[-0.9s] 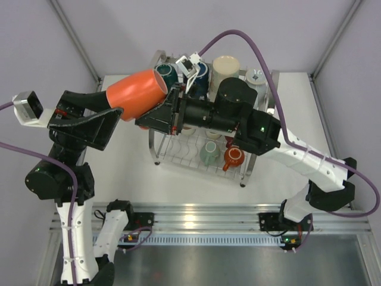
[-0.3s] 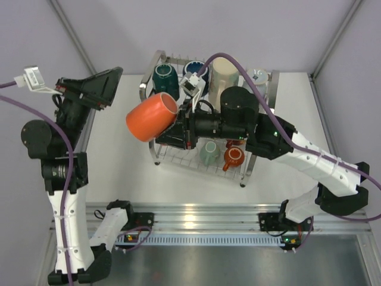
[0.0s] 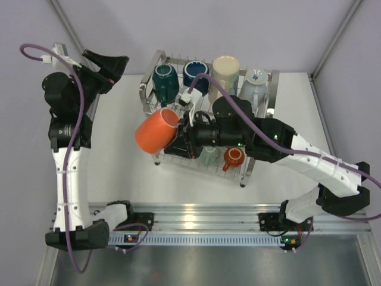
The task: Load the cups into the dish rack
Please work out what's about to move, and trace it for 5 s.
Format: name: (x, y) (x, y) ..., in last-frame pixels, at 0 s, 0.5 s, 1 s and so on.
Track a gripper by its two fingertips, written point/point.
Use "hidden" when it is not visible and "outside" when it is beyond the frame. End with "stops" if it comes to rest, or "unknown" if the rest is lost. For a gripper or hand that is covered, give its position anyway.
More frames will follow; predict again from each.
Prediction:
orange mug: (157, 131) (158, 169) (167, 165) (172, 154) hidden hidden hidden (180, 147) hidden (180, 147) (180, 147)
robot's left gripper: (114, 69)/(125, 57) (104, 93)/(112, 77) (114, 108)/(121, 93) (116, 110)/(122, 96) (116, 111)/(123, 96) (117, 110)/(123, 96) (117, 110)/(123, 96) (118, 110)/(124, 96) (121, 109)/(127, 97) (130, 122)/(141, 117) (141, 135)/(152, 134)
robot's right gripper: (165, 150)/(166, 148) (168, 185)/(169, 182) (178, 177)/(180, 175) (181, 164)/(183, 163) (184, 158)/(186, 157) (186, 159)/(189, 158) (185, 155)/(191, 152) (183, 161)/(190, 155) (174, 177)/(181, 169) (183, 171)/(196, 160) (205, 172)/(225, 159)

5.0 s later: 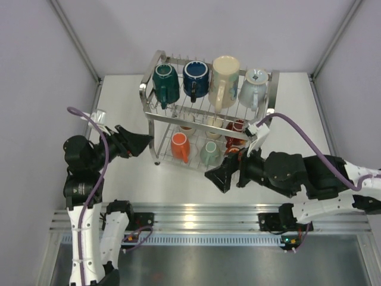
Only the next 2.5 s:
robot's left gripper: (141, 136)/(152, 135) (148, 142)/(158, 145) (151, 145)/(161, 151) stops
robot's right gripper: (206, 172)/(226, 159) (227, 172)/(249, 165) (246, 160)/(265, 159) (260, 157)/(278, 154) stops

